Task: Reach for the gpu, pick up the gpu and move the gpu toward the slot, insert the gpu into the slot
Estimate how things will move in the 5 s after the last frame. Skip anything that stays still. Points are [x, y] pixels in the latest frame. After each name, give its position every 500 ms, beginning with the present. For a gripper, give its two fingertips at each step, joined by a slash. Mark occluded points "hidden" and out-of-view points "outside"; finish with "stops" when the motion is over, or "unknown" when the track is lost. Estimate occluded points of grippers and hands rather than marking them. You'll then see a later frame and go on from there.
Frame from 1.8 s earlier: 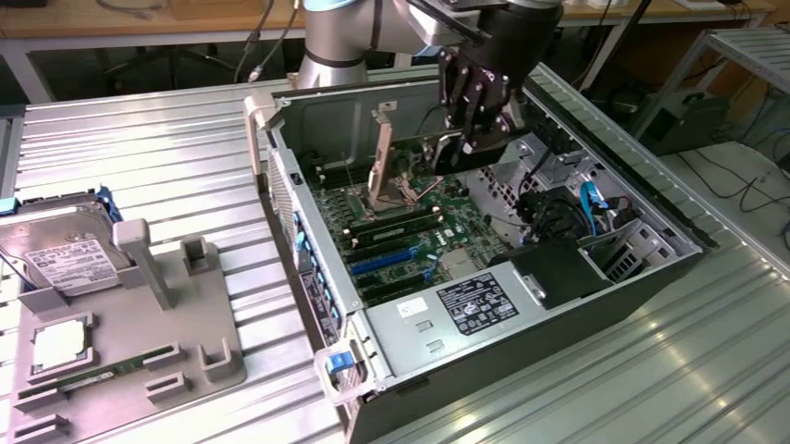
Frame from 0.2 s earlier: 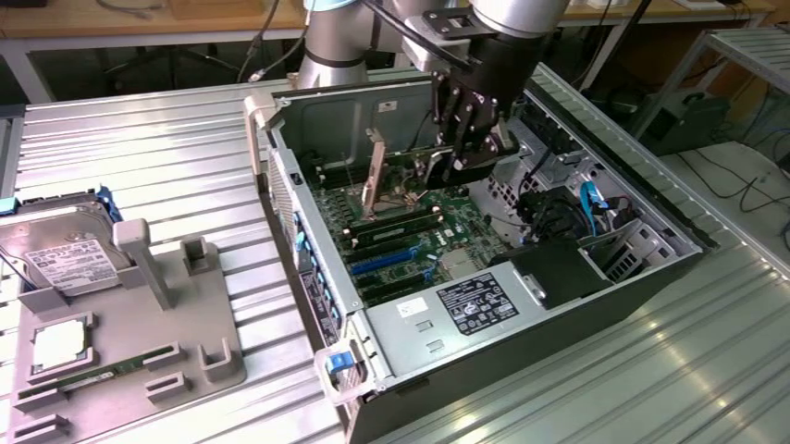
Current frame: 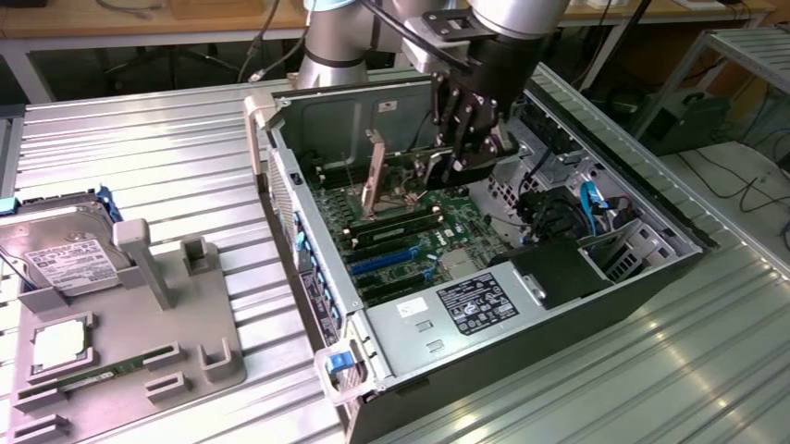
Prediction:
graphics card: [435, 169] [432, 174] [430, 178] [430, 180] [428, 183] [426, 187] [422, 192] [418, 196] [414, 201] [411, 205] [408, 207]
gripper: [442, 166]/[450, 177] [440, 171]/[448, 182] [439, 175]/[446, 186] [438, 176]/[445, 188] [436, 179]/[443, 190] [437, 182]/[444, 193] [435, 187]/[442, 198] [430, 193]/[437, 204] [425, 196]/[432, 207] [421, 200]/[427, 211] [418, 202]/[424, 213]

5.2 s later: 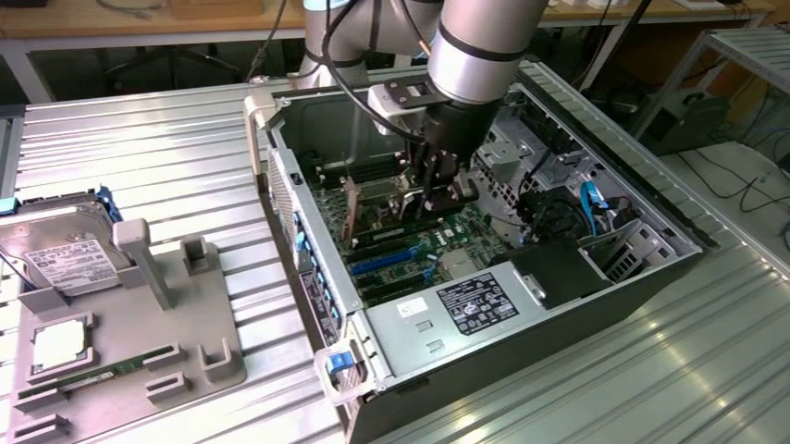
graphics card: [407, 208] [395, 225] [389, 238] [387, 242] [386, 244] stops
gripper: [417, 203]/[423, 215] [405, 218]/[411, 229] [399, 232]/[405, 244] [395, 237]/[401, 248] [393, 238]/[398, 249] stops

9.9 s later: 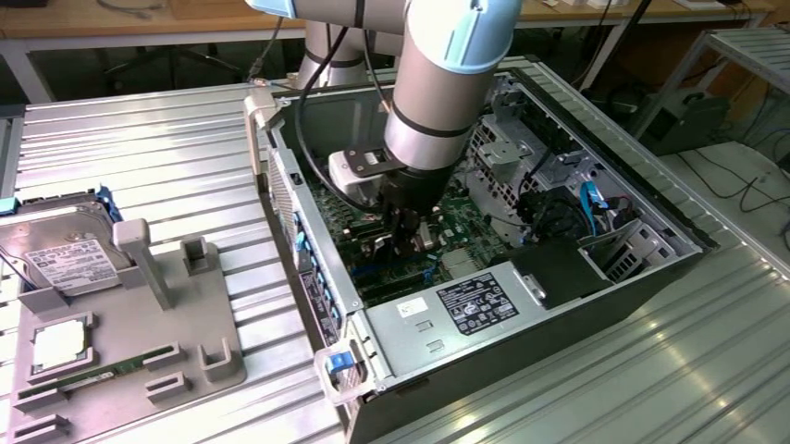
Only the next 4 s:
gripper: [386, 245]/[392, 256] [386, 245]/[392, 256] [386, 246]/[392, 257] [386, 247]/[391, 258] [386, 247]/[391, 258] [385, 245]/[392, 258] [387, 236]/[395, 252] [391, 222]/[400, 238] [393, 221]/[400, 235]

